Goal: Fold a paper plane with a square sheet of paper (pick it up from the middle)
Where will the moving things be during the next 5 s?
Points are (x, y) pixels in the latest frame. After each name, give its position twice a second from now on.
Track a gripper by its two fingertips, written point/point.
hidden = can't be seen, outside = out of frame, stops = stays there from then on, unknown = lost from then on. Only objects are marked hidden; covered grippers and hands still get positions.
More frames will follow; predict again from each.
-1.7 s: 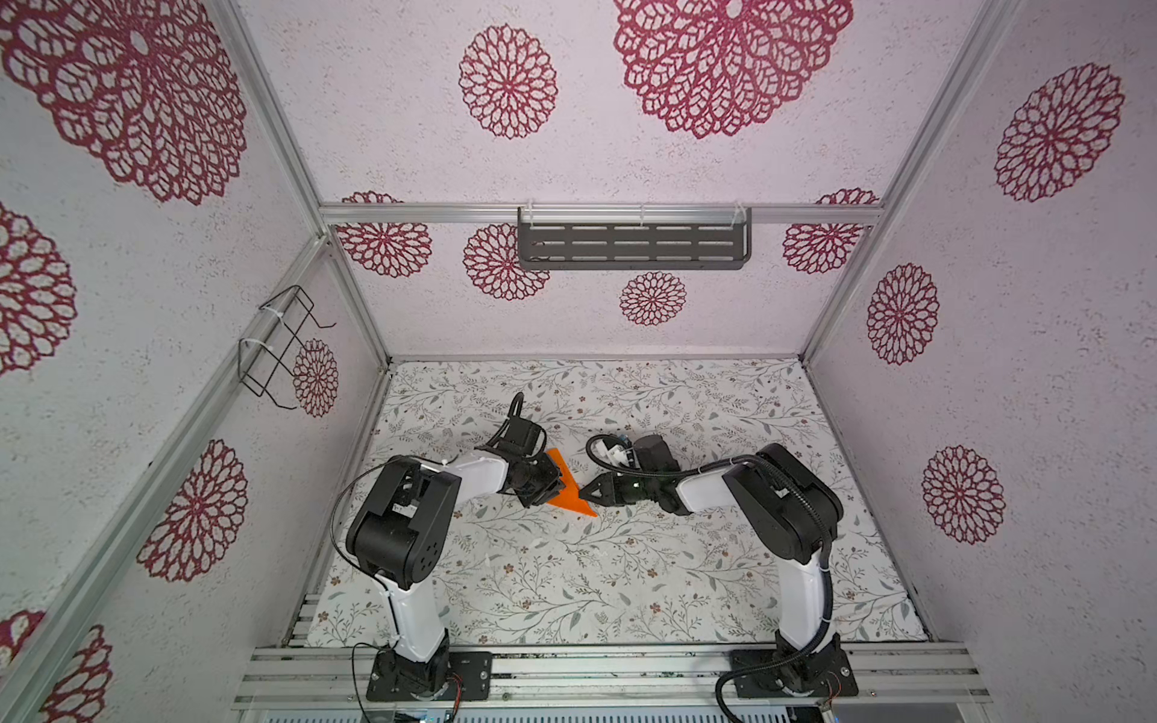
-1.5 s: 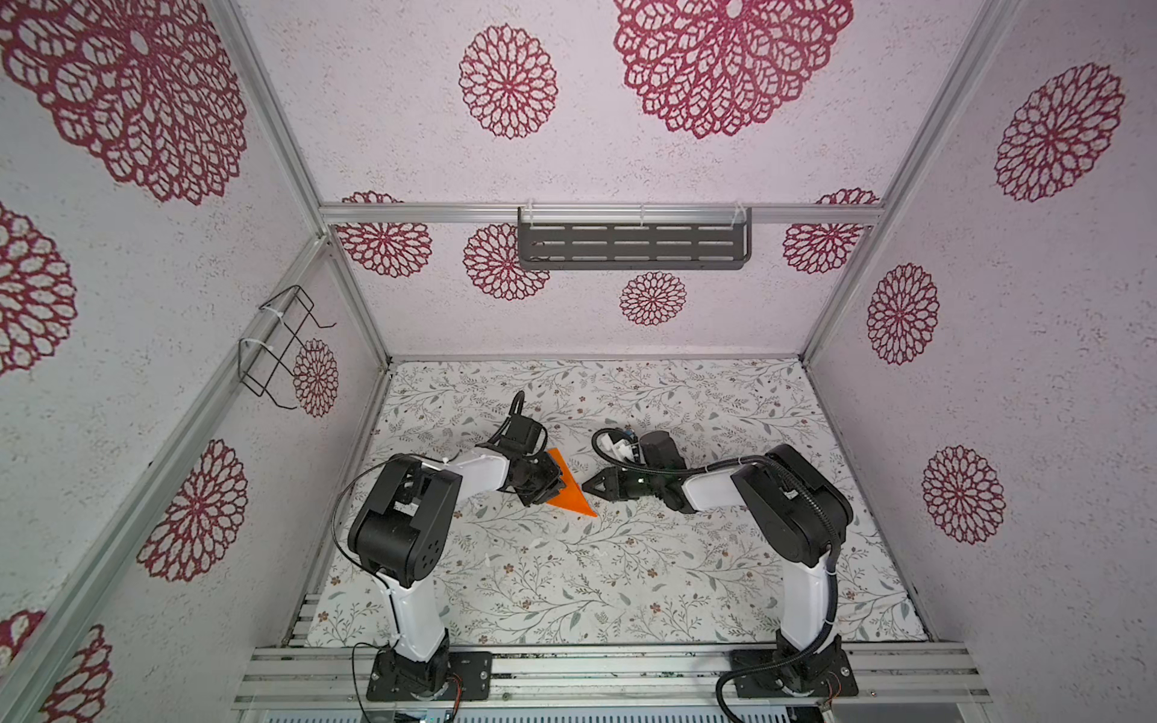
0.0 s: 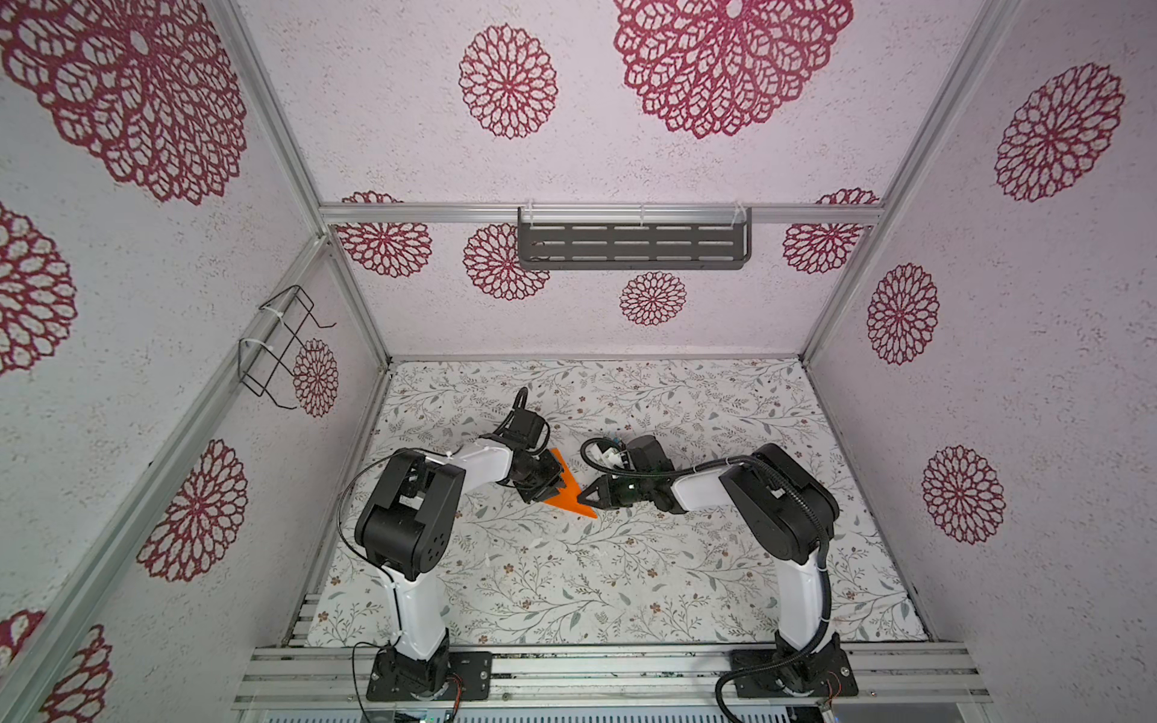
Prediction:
robot's left gripper: (558, 493)/(564, 487) (558, 493)/(564, 487) (558, 492)/(565, 486) (558, 469)/(565, 463) (567, 478)/(570, 476) (564, 482)/(566, 480) stops

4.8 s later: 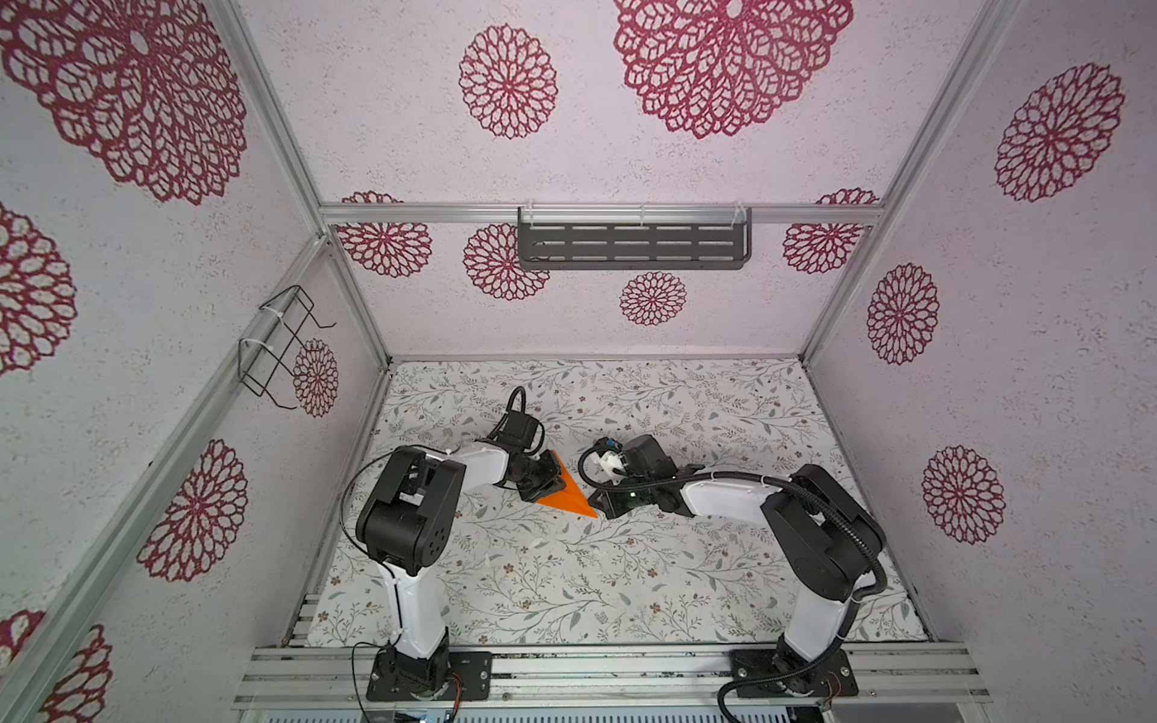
robot's left gripper: (561, 487)/(562, 486) (562, 487)/(563, 487) (561, 487)/(562, 487) (561, 488)/(562, 487) (562, 487)/(563, 486) (562, 486)/(565, 484) (553, 484)/(556, 482) (545, 484)/(548, 484) (534, 483)/(537, 482) (521, 480)/(524, 479) (525, 464)/(530, 463)

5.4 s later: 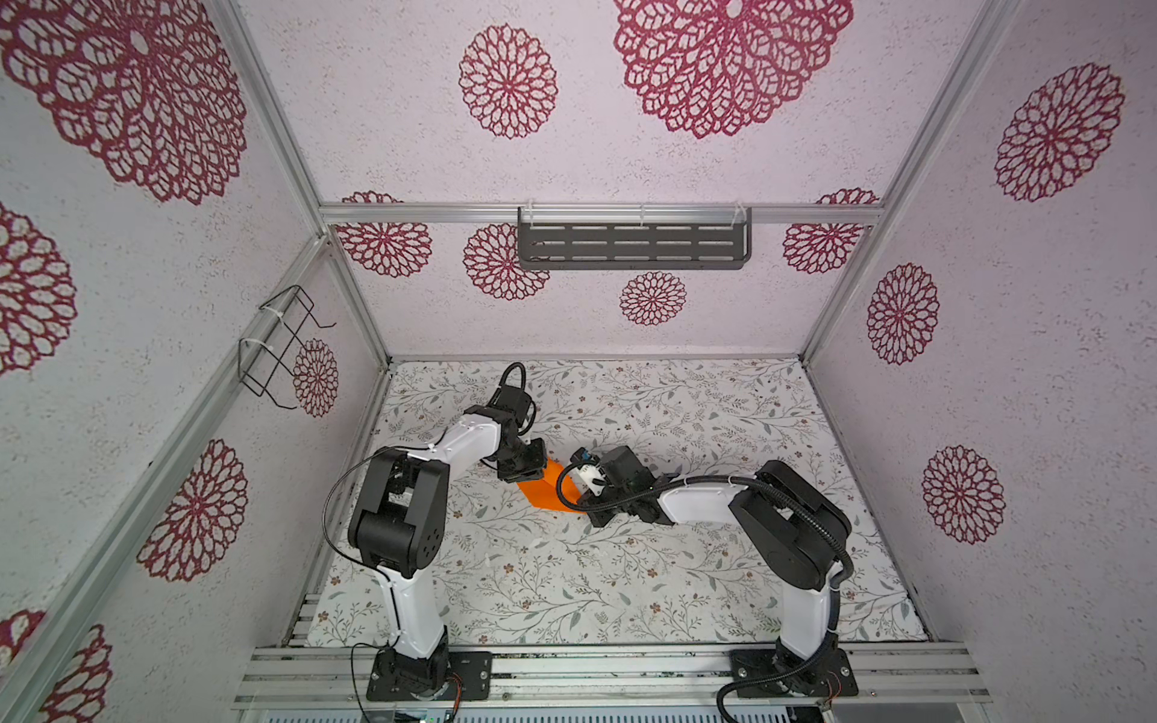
robot's left gripper: (540, 477)/(544, 476) (541, 480)/(543, 479) (529, 477)/(532, 477) (519, 472)/(521, 472) (508, 454)/(511, 454) (533, 461)/(536, 460) (541, 478)/(542, 478) stops
robot's right gripper: (580, 504)/(581, 503) (580, 504)/(581, 503) (580, 504)/(581, 503) (580, 504)/(581, 503) (580, 503)/(581, 503) (580, 503)/(581, 503) (580, 503)/(580, 502) (573, 500)/(574, 500) (559, 491)/(559, 490) (554, 488)/(555, 487) (567, 497)/(568, 496)

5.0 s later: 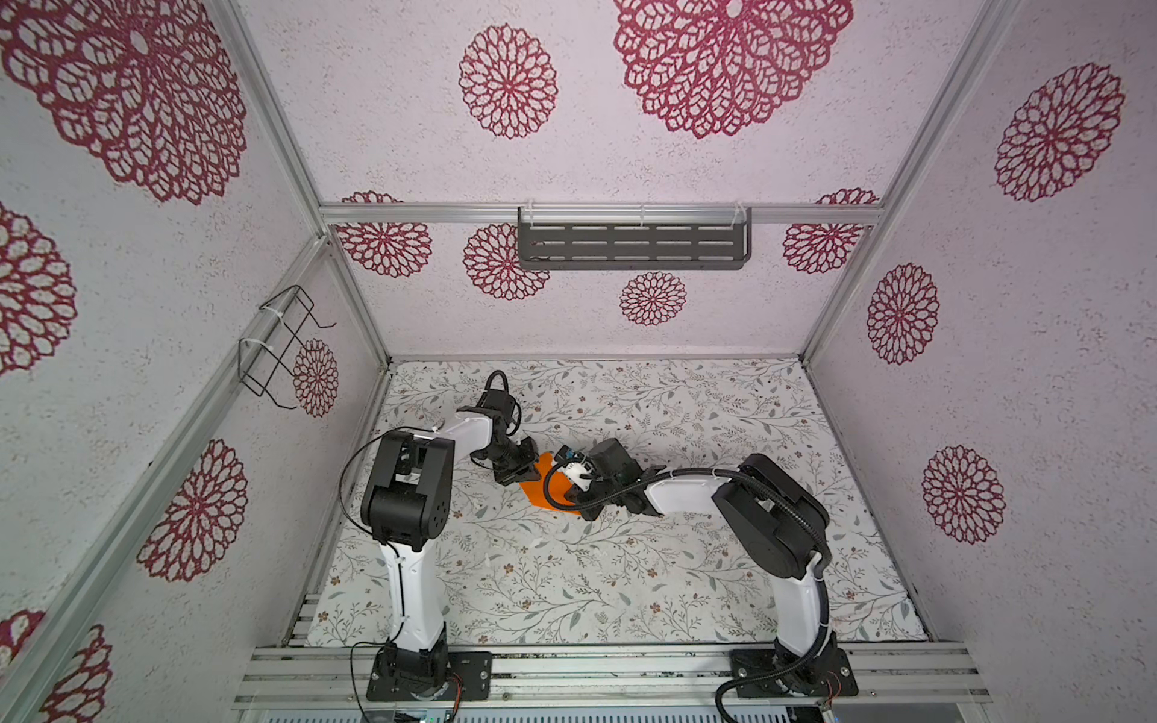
orange folded paper: (551, 483) (551, 483) (551, 483) (553, 483) (551, 477) (517, 455) (488, 446) (506, 452) (526, 460) (545, 468) (555, 470)
robot's left gripper: (537, 478)/(537, 478) (537, 478)/(537, 477) (533, 456)/(544, 449) (550, 481)/(564, 470) (562, 469)/(564, 467) (527, 435)/(529, 435) (511, 454)/(512, 455) (531, 461)/(535, 464) (548, 464)/(566, 469) (522, 460)/(554, 457) (510, 492)/(535, 487)
robot's right gripper: (567, 497)/(567, 496) (590, 513)/(590, 512) (592, 490)/(602, 484) (589, 479)/(601, 474) (597, 471)/(612, 467) (627, 438)/(648, 437) (639, 444)/(666, 443) (647, 444)/(674, 446) (656, 448)/(683, 452) (632, 454)/(654, 458) (590, 461)/(609, 463)

